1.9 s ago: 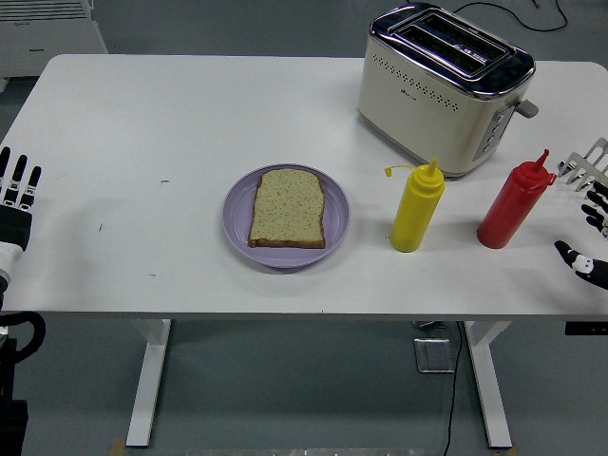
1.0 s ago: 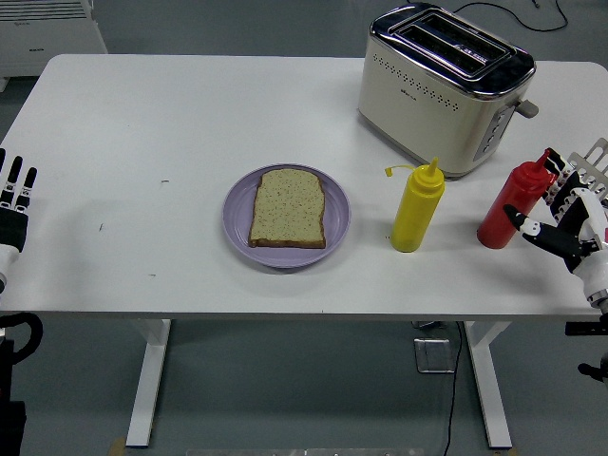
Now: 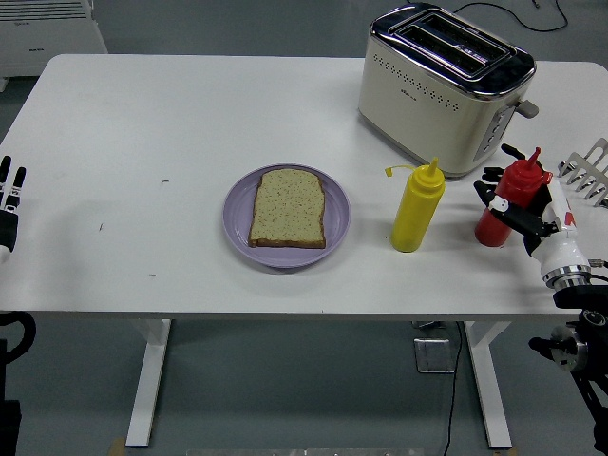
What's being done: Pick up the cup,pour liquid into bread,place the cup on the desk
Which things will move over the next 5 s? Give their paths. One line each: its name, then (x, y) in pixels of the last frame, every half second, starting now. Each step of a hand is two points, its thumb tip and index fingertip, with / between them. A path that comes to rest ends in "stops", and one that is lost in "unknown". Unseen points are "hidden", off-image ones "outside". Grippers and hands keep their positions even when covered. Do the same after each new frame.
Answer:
red squeeze bottle: (509, 200) (520, 204) (528, 195) (572, 113) (565, 50) (460, 54) (423, 60) (400, 65) (394, 77) (412, 54) (492, 5)
left robot hand: (8, 208)/(22, 168) (4, 209)/(17, 170) (4, 209)/(18, 170) (2, 209)/(16, 169) (1, 209)/(13, 169) (1, 210)/(12, 170) (0, 212)/(8, 172) stops
right robot hand: (476, 183)/(503, 146) (486, 176)/(513, 173) (496, 161)/(523, 166) (535, 75)/(562, 83) (508, 32)/(537, 28) (405, 71)/(431, 30) (380, 91)/(382, 40) (364, 105)/(351, 49) (360, 116)/(345, 65) (371, 82)/(370, 48) (434, 2)/(460, 0)

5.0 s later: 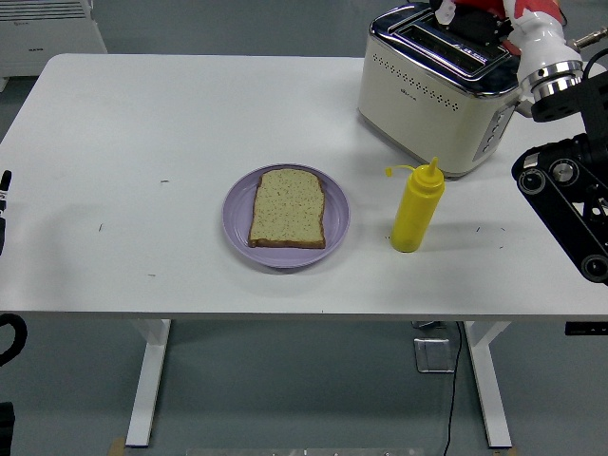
red squeeze bottle: (492, 5) (583, 52) (597, 128) (564, 164) (536, 186) (514, 199) (503, 198) (507, 201) (506, 201) (508, 206) (510, 209)
right robot hand: (434, 2)/(460, 0) (545, 3)/(567, 7) (579, 75)/(595, 85) (540, 121)/(555, 127) (509, 148)/(524, 151) (487, 162)/(502, 164) (478, 162)/(491, 164) (482, 165)/(494, 167) (480, 171)/(492, 169) (484, 176)/(493, 170) (482, 189)/(508, 164)

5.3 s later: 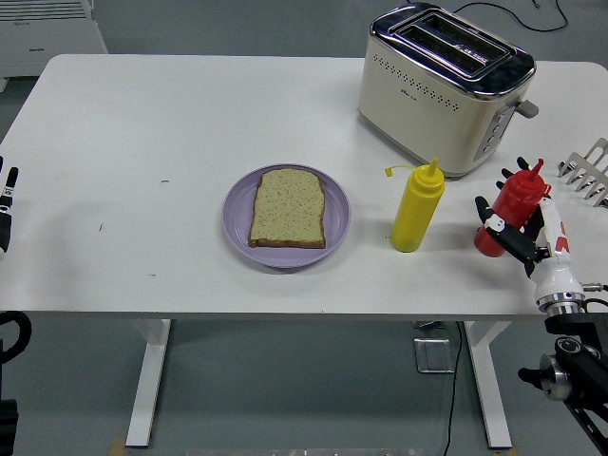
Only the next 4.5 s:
right robot hand: (479, 199)/(520, 159) (508, 218)/(554, 175) (534, 236)/(583, 190) outside outside outside outside outside outside outside

